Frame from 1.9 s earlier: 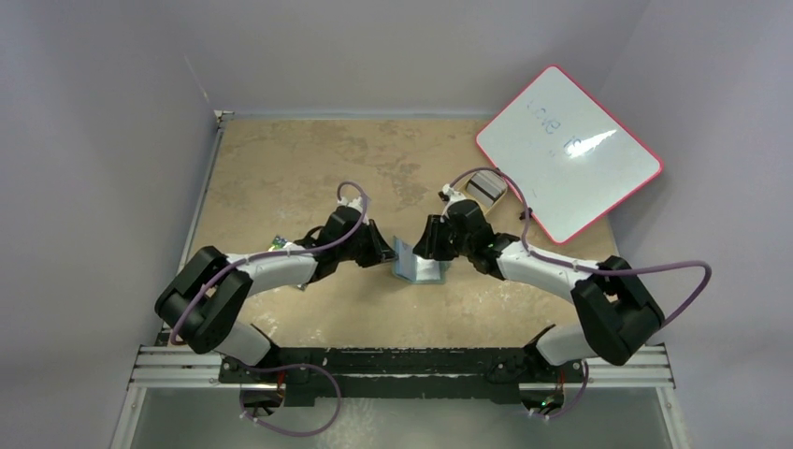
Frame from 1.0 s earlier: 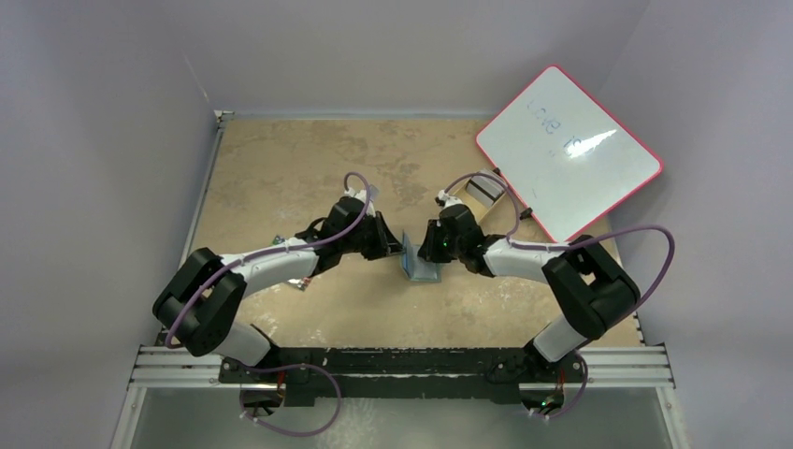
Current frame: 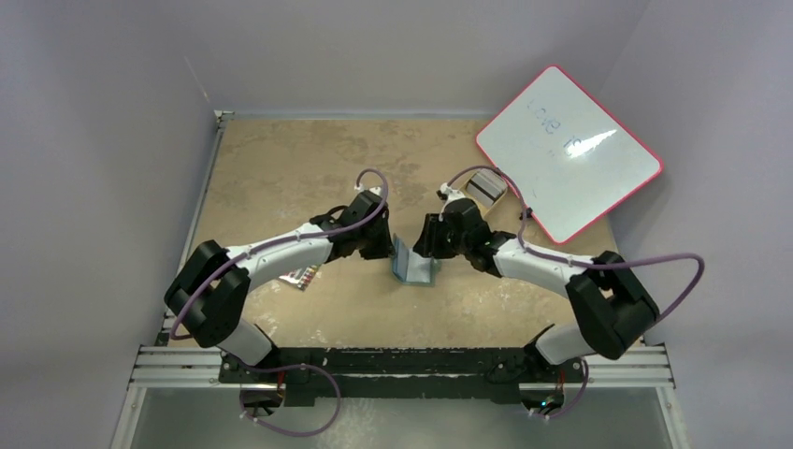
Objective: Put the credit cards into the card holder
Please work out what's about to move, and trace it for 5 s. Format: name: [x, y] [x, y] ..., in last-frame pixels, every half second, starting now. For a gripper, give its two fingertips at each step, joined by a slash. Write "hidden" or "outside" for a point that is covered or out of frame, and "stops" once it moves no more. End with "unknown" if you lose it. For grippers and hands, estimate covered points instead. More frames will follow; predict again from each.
robot's left gripper: [394, 254]/[395, 254] [389, 250]/[391, 250] [388, 251]/[389, 251] [392, 251]/[394, 250] [376, 254]/[380, 254] [375, 256]/[379, 255] [381, 260]/[382, 259] stops
robot's right gripper: [414, 248]/[425, 247] [401, 240]/[415, 240] [401, 245]/[416, 245] [418, 227]/[435, 224] [440, 196]/[459, 192] [459, 193]/[481, 186] [476, 193]/[496, 183] [479, 192]/[497, 181] [483, 189]/[497, 181] stops

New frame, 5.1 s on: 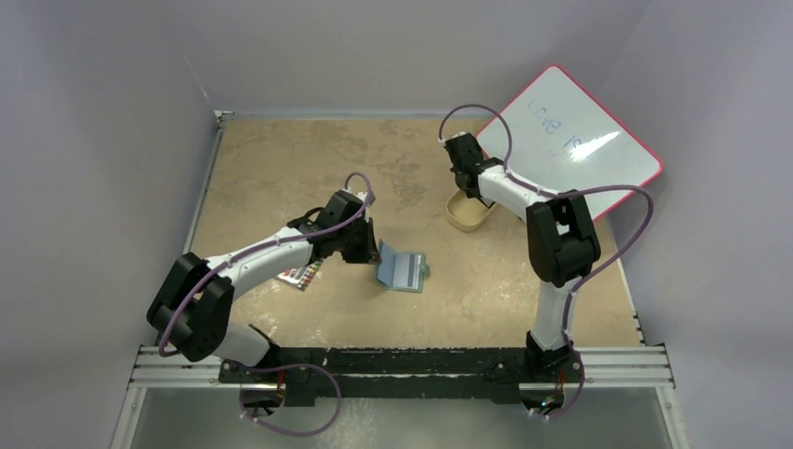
white card with black stripe: hidden [465, 186] [443, 212] [413, 249] [410, 255] [408, 258] [408, 259] [405, 259] [401, 260] stops
robot's right gripper: [486, 186]/[488, 185] [468, 187]/[468, 187] [441, 204]/[441, 204] [416, 246]/[416, 246] [413, 254]/[413, 254] [414, 256]/[414, 256] [413, 257]/[413, 257] [411, 259]/[411, 259] [407, 258]/[407, 258] [405, 261]/[405, 261] [401, 260]/[406, 261]

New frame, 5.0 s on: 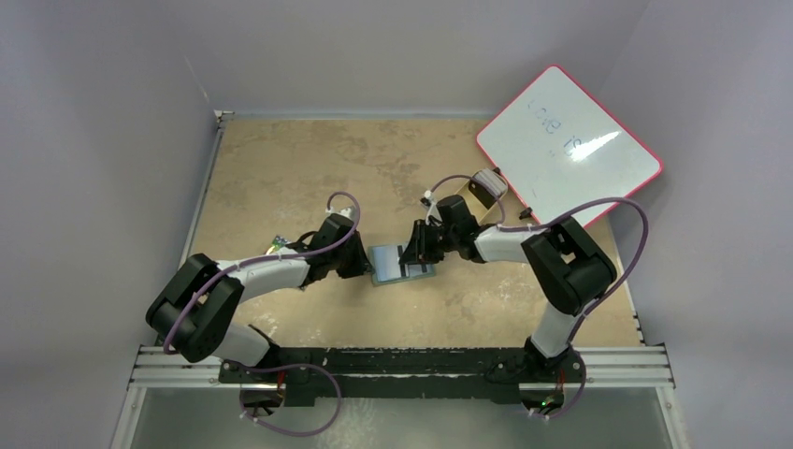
black credit card: [483, 192] [483, 192] [483, 192] hidden hidden hidden hidden hidden hidden hidden [455, 184]
robot's left gripper: [372, 270]/[373, 269] [372, 270]/[373, 269] [373, 270]/[374, 270] [375, 270]/[376, 270] [379, 273]/[380, 273] [377, 273]/[378, 272] [374, 274]/[375, 274] [374, 274]/[375, 274] [374, 273]/[375, 273] [373, 272]/[374, 272] [365, 254]/[376, 250]
robot's right gripper: [401, 260]/[405, 261] [401, 259]/[407, 260] [393, 262]/[397, 262] [406, 231]/[416, 229] [457, 180]/[474, 176] [475, 183]/[491, 175] [485, 189]/[498, 182] [490, 187]/[497, 183] [493, 182]/[496, 180] [482, 182]/[482, 182] [459, 186]/[459, 186]

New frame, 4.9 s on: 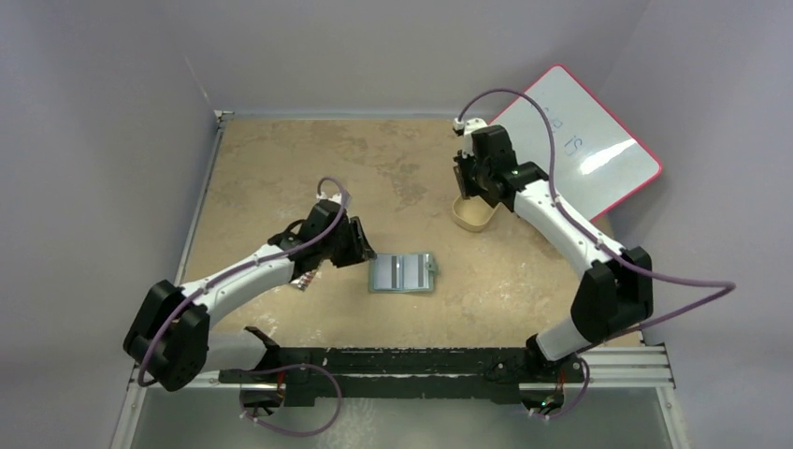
black credit card: [461, 181] [415, 207] [405, 216] [400, 229] [394, 252] [393, 271] [394, 277] [395, 278] [398, 274] stops
robot's left gripper: [365, 258]/[375, 256] [377, 220]/[386, 216] [389, 209]/[395, 205] [396, 215]/[397, 215] [386, 256]/[387, 256] [387, 267]/[387, 267] [391, 269]/[392, 269] [392, 270]/[393, 269] [394, 266]/[394, 266] stops
robot's right gripper: [465, 183]/[465, 183] [425, 207]/[425, 207] [417, 219]/[417, 219] [414, 226]/[415, 225] [416, 240]/[423, 241] [415, 254]/[421, 254] [421, 258]/[426, 258] [423, 259]/[428, 259] stops

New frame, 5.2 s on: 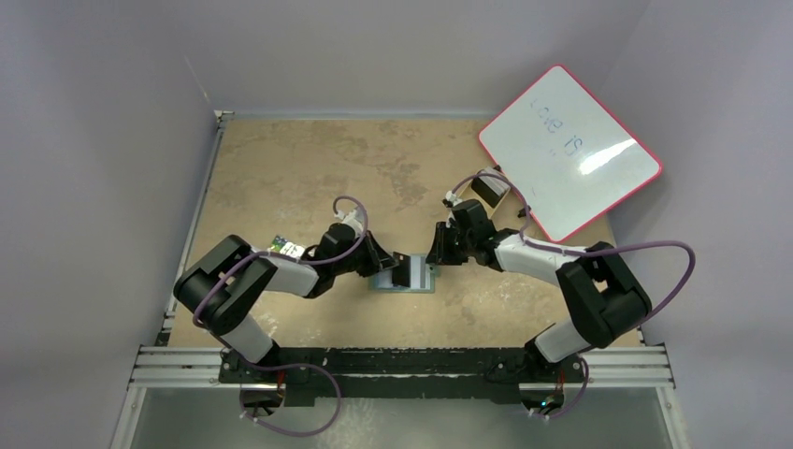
black credit card: [400, 270] [398, 271] [399, 272] [402, 272] [409, 275] [414, 276] [412, 272] [411, 269] [414, 269] [420, 272] [423, 273]
robot's left gripper: [397, 263]/[398, 262] [392, 262]/[398, 260] [390, 265]/[397, 262] [395, 266]/[402, 263] [403, 267]/[408, 265] [405, 269]/[405, 268] [403, 265]/[404, 265] [401, 263]/[402, 262] [409, 266]/[409, 265] [414, 270]/[419, 268] [410, 267]/[419, 264]
robot's right gripper: [427, 260]/[432, 260] [426, 256]/[435, 256] [430, 268]/[440, 268] [428, 267]/[437, 268] [428, 267]/[436, 267] [430, 269]/[438, 270] stops

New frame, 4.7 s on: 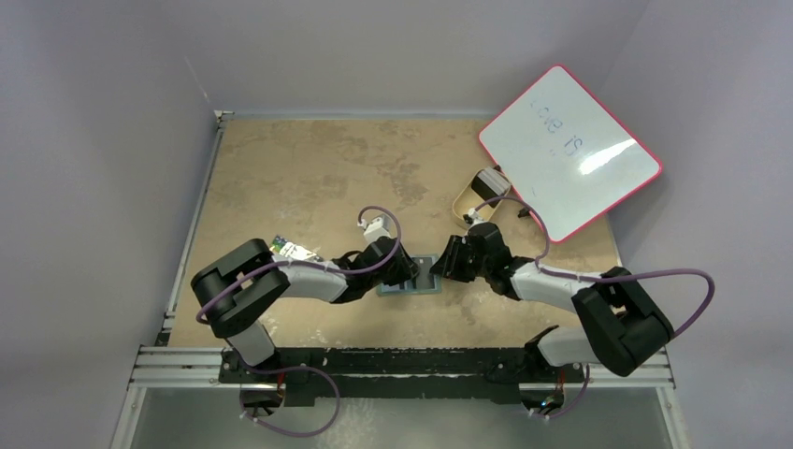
white card with black stripe: [394, 275] [394, 275] [394, 275] [394, 275] [396, 275] [401, 273] [406, 272] [408, 272] stops
robot's left gripper: [413, 270]/[419, 267] [406, 265]/[418, 262] [381, 257]/[397, 253] [384, 262]/[399, 257] [383, 264]/[397, 260] [390, 262]/[404, 257] [398, 259]/[410, 254] [405, 255]/[408, 254] [408, 254]/[408, 254] [408, 257]/[409, 257] [412, 259]/[413, 259]

